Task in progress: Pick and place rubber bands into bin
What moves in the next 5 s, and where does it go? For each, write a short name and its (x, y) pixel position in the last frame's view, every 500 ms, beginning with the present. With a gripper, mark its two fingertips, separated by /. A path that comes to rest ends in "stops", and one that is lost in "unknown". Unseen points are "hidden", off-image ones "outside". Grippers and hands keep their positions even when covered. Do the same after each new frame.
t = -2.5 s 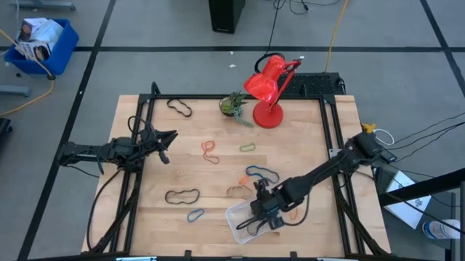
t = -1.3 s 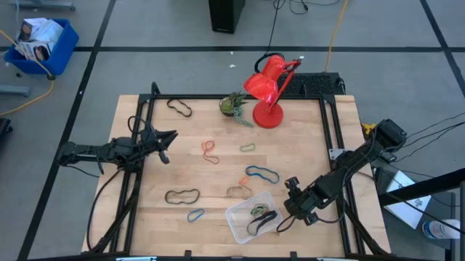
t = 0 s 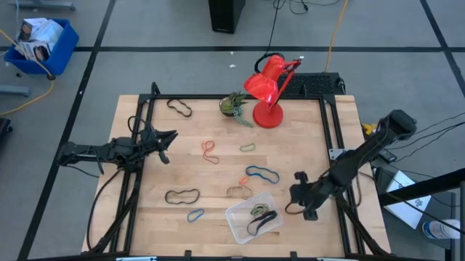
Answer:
orange rubber band: hidden hidden hidden (254, 212) hidden hidden (245, 216) stops
robot's right gripper: (291, 202)/(291, 202) (283, 171)/(283, 171) (267, 178)/(267, 178) (247, 206)/(247, 206) (244, 210)/(244, 210) (246, 213)/(245, 211) (255, 206)/(253, 198) (267, 177)/(266, 169) (267, 170)/(267, 163) (271, 173)/(272, 167) (275, 173)/(275, 169)

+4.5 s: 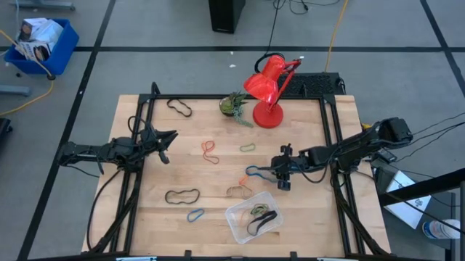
large blue rubber band: (262, 174) (263, 173) (262, 174) (258, 177) (255, 191) (254, 214) (253, 219) (255, 219) stops
robot's right gripper: (271, 173)/(272, 167) (275, 173)/(275, 169) (274, 171)/(274, 171) (268, 159)/(268, 159) (258, 182)/(258, 182) (260, 205)/(260, 205) (258, 209)/(258, 209) (260, 211)/(258, 207) (268, 186)/(267, 178) (290, 162)/(289, 154) (291, 154)/(291, 146)

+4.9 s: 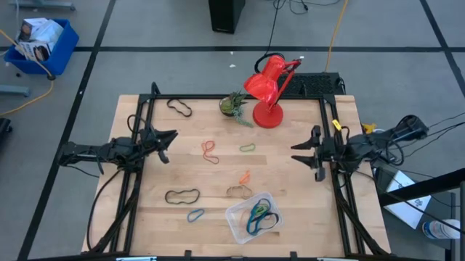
robot's left gripper: (177, 131)/(178, 133) (176, 130)/(178, 133) (174, 127)/(175, 129) (173, 126)/(175, 130) (173, 126)/(175, 136) (193, 141)/(193, 150) (205, 186)/(204, 194) (202, 203)/(201, 211) (202, 207)/(201, 215) (202, 209)/(201, 214) (202, 213)/(202, 213)
robot's right gripper: (292, 155)/(292, 147) (291, 148)/(291, 140) (291, 147)/(291, 140) (291, 148)/(291, 140) (291, 148)/(291, 140) (290, 145)/(291, 138) (290, 148)/(290, 141) stops

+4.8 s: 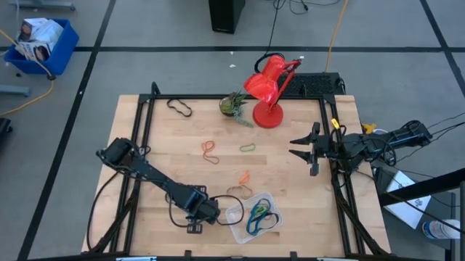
small blue rubber band: hidden hidden (222, 187) (239, 198) hidden hidden hidden hidden hidden (248, 212) (248, 212)
robot's left gripper: (202, 214)/(202, 214) (207, 204)/(207, 205) (221, 176)/(221, 176) (245, 187)/(245, 187) (255, 205)/(255, 205) (248, 216)/(248, 217) (249, 217)/(249, 217) (249, 215)/(249, 218) (249, 213)/(249, 220) (248, 209)/(249, 217) (232, 195)/(230, 204)

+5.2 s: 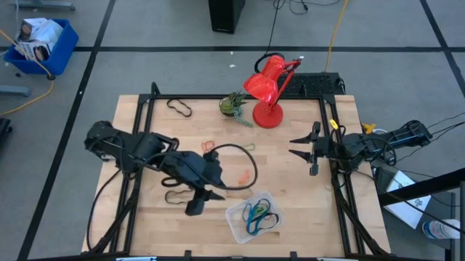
black rubber band: (182, 196) (182, 196) (182, 196) (182, 196) (182, 196) (187, 194) (208, 183) (211, 171) (230, 186) (255, 204) (246, 211)
robot's left gripper: (227, 189)/(224, 199) (197, 169)/(197, 178) (189, 177)/(190, 185) (189, 187)/(189, 194) (190, 187)/(190, 189) (193, 192)/(193, 193) (211, 178)/(211, 178) (209, 161)/(209, 161) (238, 174)/(238, 174) (261, 199)/(261, 199) (259, 213)/(259, 214)

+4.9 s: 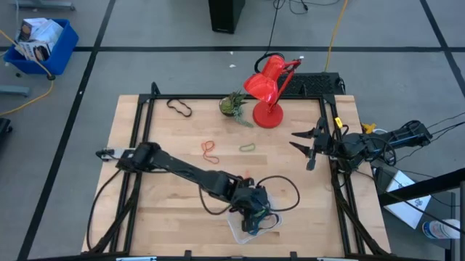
robot's left gripper: (261, 211)/(261, 211) (257, 215)/(257, 215) (258, 214)/(259, 216) (254, 206)/(254, 208) (246, 183)/(245, 186) (243, 163)/(243, 166) (243, 159)/(243, 164) (232, 160)/(232, 168) (236, 176)/(235, 184) (236, 179)/(236, 186) (237, 180)/(237, 187)

